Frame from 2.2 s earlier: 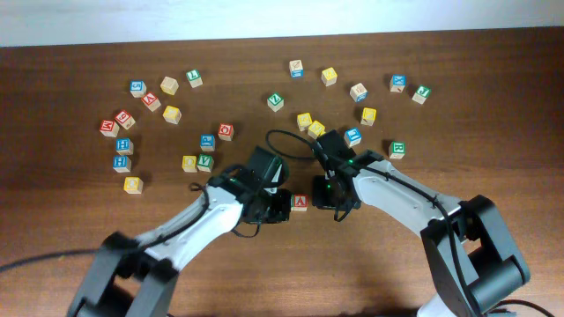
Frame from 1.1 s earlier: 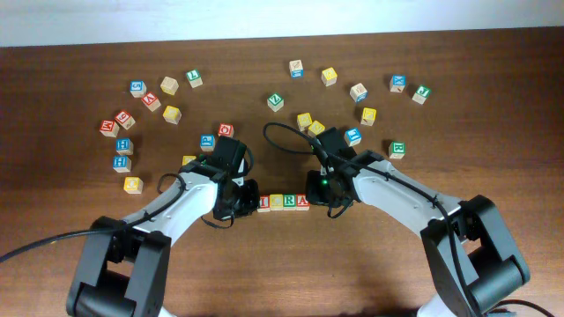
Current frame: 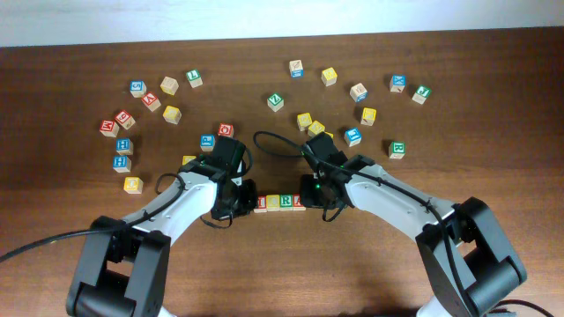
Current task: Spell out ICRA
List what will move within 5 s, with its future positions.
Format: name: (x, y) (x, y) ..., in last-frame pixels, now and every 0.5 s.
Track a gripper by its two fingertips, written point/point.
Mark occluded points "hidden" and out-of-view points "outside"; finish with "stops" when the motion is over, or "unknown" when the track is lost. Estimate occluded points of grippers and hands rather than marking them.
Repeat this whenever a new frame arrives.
robot's left gripper: (249, 209)/(249, 209) (245, 210)/(245, 210) (251, 220)/(251, 220) (258, 225)/(258, 225) (258, 221)/(258, 221) (258, 218)/(258, 218) (258, 223)/(258, 223) (226, 204)/(226, 204) (244, 203)/(244, 203) (247, 201)/(247, 201) (223, 202)/(223, 202)
robot's right gripper: (307, 199)/(313, 199) (307, 201)/(315, 201) (332, 193)/(341, 195) (333, 193)/(341, 195) (333, 194)/(341, 195) (333, 194)/(341, 196) (331, 196)/(336, 197) (312, 198)/(312, 198) (308, 200)/(308, 200) (307, 200)/(307, 200) (325, 202)/(331, 203)

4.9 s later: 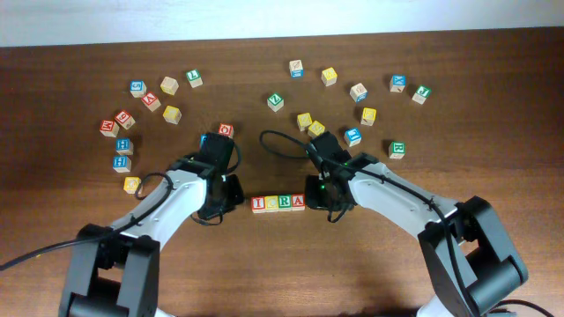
robot's left gripper: (229, 206)/(229, 206) (169, 200)/(213, 182) stops
robot's right gripper: (315, 202)/(321, 203) (357, 192)/(399, 201) (387, 232)/(435, 241) (389, 238)/(438, 248) (412, 205)/(461, 217) (403, 194)/(450, 195) (400, 191)/(447, 188) (402, 195)/(449, 192) (393, 194)/(438, 189) (392, 191)/(437, 185) (390, 190)/(435, 185)

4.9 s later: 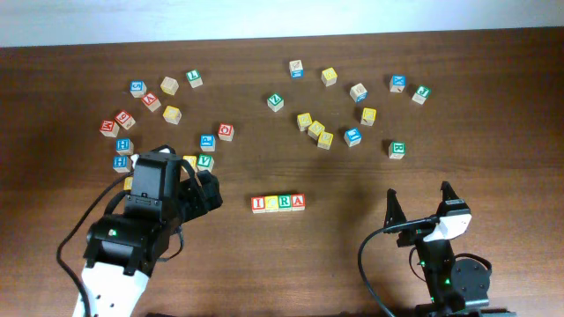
robot's left gripper: (168, 201)/(211, 183) (168, 201)/(211, 183) (168, 201)/(211, 183) (168, 201)/(211, 183) (168, 201)/(211, 183) (168, 201)/(211, 183) (168, 201)/(211, 183) (168, 201)/(211, 183) (168, 201)/(211, 183) (160, 206)/(206, 192) (153, 209)/(202, 206)

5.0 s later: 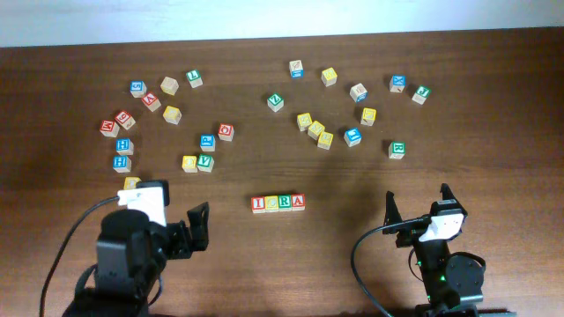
robot's left gripper: (153, 209)/(202, 206) (139, 236)/(186, 227) (148, 221)/(192, 216) (145, 194)/(192, 196) (150, 199)/(196, 200) (140, 202)/(187, 199) (134, 203)/(182, 198) stops

